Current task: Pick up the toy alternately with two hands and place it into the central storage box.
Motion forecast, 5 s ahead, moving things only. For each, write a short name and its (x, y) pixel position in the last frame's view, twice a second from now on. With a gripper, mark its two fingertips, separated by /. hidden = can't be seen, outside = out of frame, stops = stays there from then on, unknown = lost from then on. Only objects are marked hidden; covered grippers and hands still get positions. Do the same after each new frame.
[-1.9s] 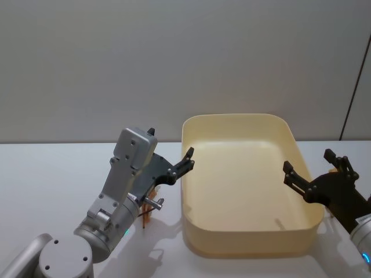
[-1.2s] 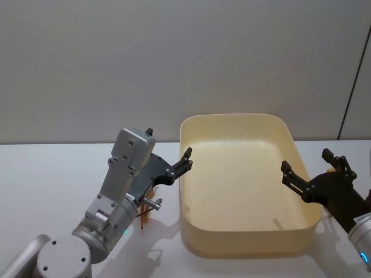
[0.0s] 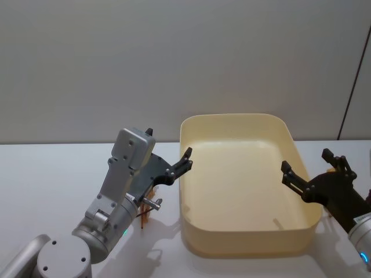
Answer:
black toy animal: (370, 206) hidden hidden hidden (370, 206) (370, 206) (370, 206) (370, 205) (370, 203) (370, 182) (358, 148)
robot's right gripper: (284, 162)/(323, 150) (285, 162)/(324, 149) (304, 165)/(344, 153) (338, 180)/outside (362, 196)/outside (354, 201)/outside (356, 209)/outside (365, 212)/outside (369, 212)/outside outside (353, 152)/(365, 150)

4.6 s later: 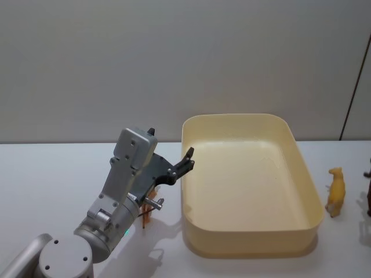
black toy animal: (370, 177) (355, 141) (333, 155) (311, 169) (288, 182) stops
robot's right gripper: outside (344, 147)/(355, 145) (289, 140)/(299, 137) (262, 139)/(287, 133) (298, 128)/(335, 123) (341, 144)/outside (346, 173)/outside (335, 183)/outside (320, 187)/(357, 183) (318, 186)/(345, 184) (324, 186)/(337, 184)

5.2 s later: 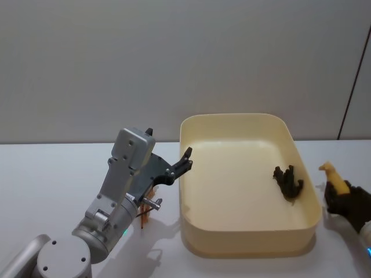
yellow toy animal: (336, 185) (346, 158) (323, 138) (266, 165) (238, 186) stops
robot's left gripper: (149, 132)/(186, 150) (149, 132)/(186, 150) (149, 132)/(186, 150) (149, 132)/(186, 150) (149, 132)/(186, 150) (149, 132)/(186, 150) (148, 132)/(186, 150) (126, 141)/(165, 157) (104, 175)/(144, 188) (109, 191)/(146, 204) (120, 189)/(156, 203)
robot's right gripper: (329, 183)/(342, 182) (343, 153)/(358, 153) (316, 134)/(329, 132) (263, 133)/(280, 129) (240, 135)/(271, 127) (283, 128)/(318, 122) (328, 125)/(366, 122) (341, 124)/outside (345, 123)/outside stops

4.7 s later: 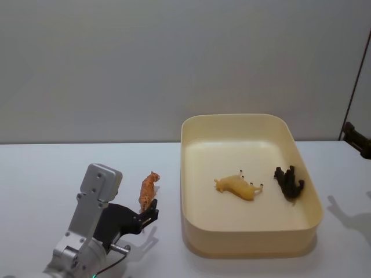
orange toy tiger: (147, 196) (147, 196) (147, 196) (146, 195) (146, 180) (147, 158) (155, 125) (183, 91) (211, 78) (221, 88) (224, 121)
robot's left gripper: (113, 190)/(150, 203) (122, 189)/(157, 203) (125, 187)/(158, 198) (133, 188)/(151, 194) (138, 189)/(147, 192) (139, 169)/(148, 172) (145, 116)/(155, 120) (178, 82)/(187, 87) (203, 71)/(211, 76) (215, 77)/(222, 82) (222, 86)/(228, 91)

